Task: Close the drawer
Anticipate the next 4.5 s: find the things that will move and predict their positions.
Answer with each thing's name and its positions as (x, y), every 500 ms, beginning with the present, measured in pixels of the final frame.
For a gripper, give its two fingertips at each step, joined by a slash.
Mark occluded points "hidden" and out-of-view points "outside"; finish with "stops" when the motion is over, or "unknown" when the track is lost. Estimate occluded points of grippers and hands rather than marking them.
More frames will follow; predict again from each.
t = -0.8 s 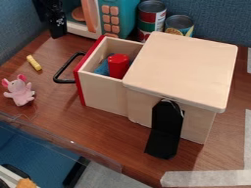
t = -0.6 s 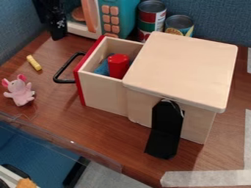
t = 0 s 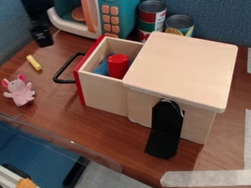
wooden drawer with red front and black handle: (109, 75) (109, 75) (109, 75) (109, 75) (109, 75) (111, 75) (114, 77) (132, 80) (150, 83) (159, 86)
black robot gripper: (46, 46)/(48, 28) (26, 49)/(32, 30) (40, 59)/(47, 40) (51, 67)/(60, 49) (51, 72)/(62, 56) (50, 81)/(63, 65) (49, 93)/(61, 75) (69, 91)/(80, 75) (87, 97)/(99, 81) (94, 101)/(107, 86)

